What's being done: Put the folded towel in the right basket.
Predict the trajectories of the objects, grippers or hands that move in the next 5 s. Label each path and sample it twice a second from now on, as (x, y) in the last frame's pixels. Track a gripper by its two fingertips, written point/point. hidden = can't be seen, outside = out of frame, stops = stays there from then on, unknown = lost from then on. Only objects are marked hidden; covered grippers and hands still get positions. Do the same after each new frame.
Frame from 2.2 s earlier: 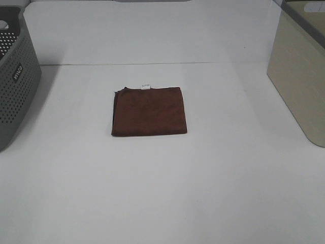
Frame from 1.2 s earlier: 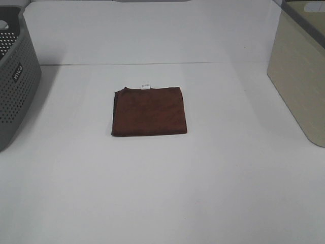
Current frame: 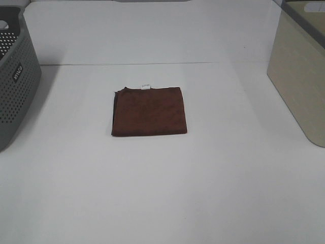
black robot gripper: outside outside outside outside outside outside outside (284, 80)/(309, 80) (210, 83)/(242, 84) (187, 86)/(213, 92) (177, 92)/(203, 99)

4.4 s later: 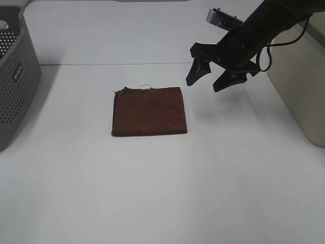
folded brown towel: (149, 112) (149, 112) (149, 112) (149, 112) (147, 112) (135, 114) (151, 107) (185, 74) (230, 42) (281, 25) (312, 14)
black robot gripper: (188, 85)/(215, 91) (179, 91)/(205, 98) (170, 97)/(194, 104) (162, 103)/(185, 110) (169, 105)/(191, 110) (157, 113)/(166, 115) (170, 97)/(174, 97) (195, 52)/(199, 52) outside outside outside

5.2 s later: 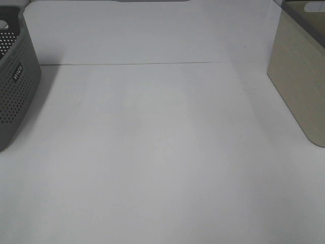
black robot gripper: outside outside (282, 11)/(323, 18) (267, 1)/(314, 2) outside outside outside outside outside outside outside

